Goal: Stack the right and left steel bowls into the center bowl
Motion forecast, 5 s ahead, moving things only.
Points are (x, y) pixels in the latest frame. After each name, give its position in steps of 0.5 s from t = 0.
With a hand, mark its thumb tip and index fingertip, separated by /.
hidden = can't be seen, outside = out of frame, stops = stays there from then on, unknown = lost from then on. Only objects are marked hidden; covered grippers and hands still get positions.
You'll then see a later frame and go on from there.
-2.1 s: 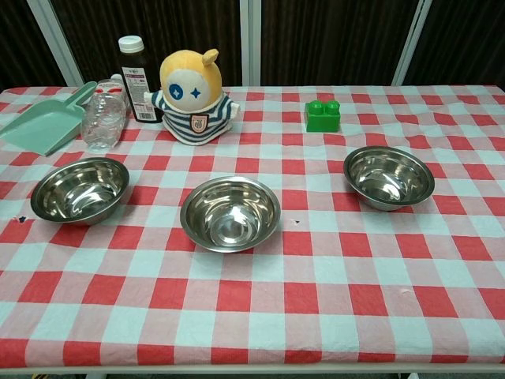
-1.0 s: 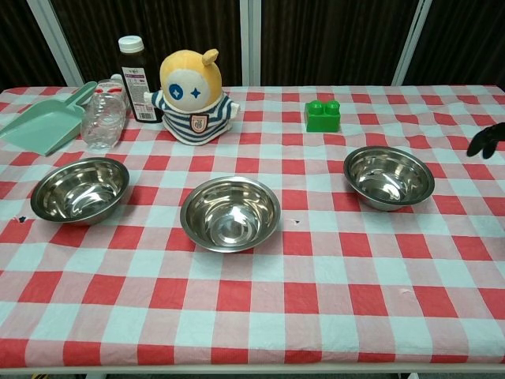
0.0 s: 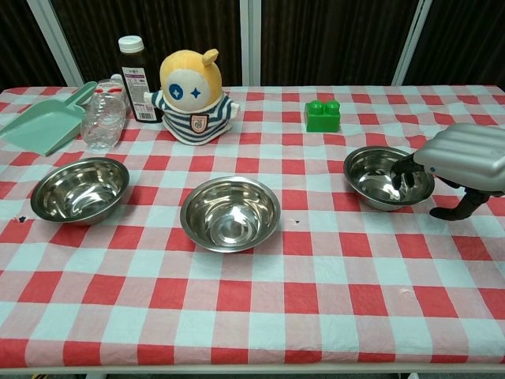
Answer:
steel bowl: (388, 178) (387, 177) (384, 171) (377, 156) (314, 130) (247, 158) (232, 203) (229, 215) stops
right robot hand: (430, 212)/(410, 186) (410, 209)/(402, 190) (399, 202)/(406, 192) (389, 192)/(400, 182) (331, 171)/(342, 159) (270, 199)/(280, 185) (275, 222)/(257, 194) (331, 176)/(291, 127) outside outside outside

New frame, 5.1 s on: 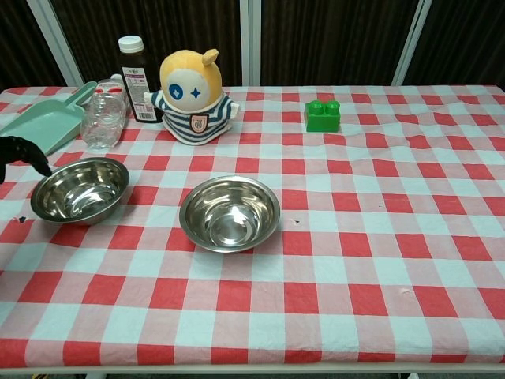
steel bowl: (80, 191) (80, 191) (80, 191) (81, 191) (82, 189) (76, 177) (95, 161) (165, 143) (213, 178) (218, 194) (230, 211)
left robot hand: (0, 226)/(50, 175) (43, 244)/(85, 195) (42, 244)/(76, 207) (59, 232)/(78, 210) (71, 222)/(67, 210) (71, 217)/(58, 208) (88, 203)/(76, 192) (151, 190)/(140, 177) (191, 219)/(184, 208) (188, 223)/(202, 203) (151, 198)/(196, 165)

